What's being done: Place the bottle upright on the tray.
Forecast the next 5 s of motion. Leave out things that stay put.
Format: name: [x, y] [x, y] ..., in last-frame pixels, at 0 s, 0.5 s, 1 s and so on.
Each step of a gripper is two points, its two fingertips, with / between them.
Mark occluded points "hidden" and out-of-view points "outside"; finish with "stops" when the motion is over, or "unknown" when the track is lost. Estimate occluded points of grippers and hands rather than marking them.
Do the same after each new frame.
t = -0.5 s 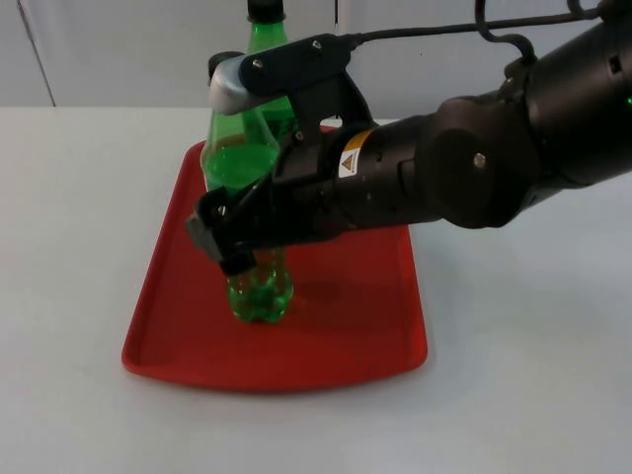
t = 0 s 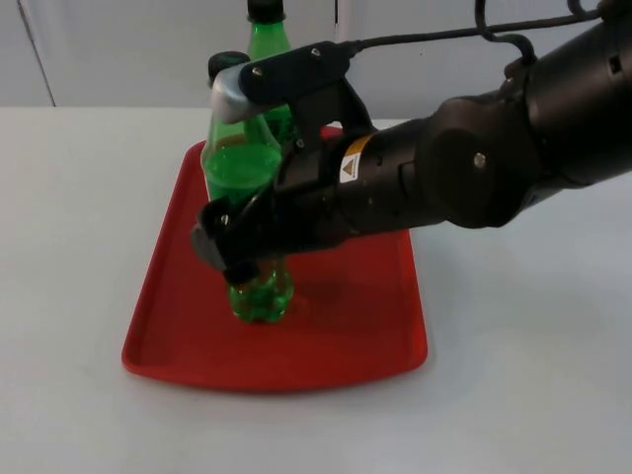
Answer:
robot's right gripper: [210, 238]/[289, 197] [245, 253]/[329, 211] [328, 173]/[421, 132] [530, 118]/[606, 73] outside outside stops

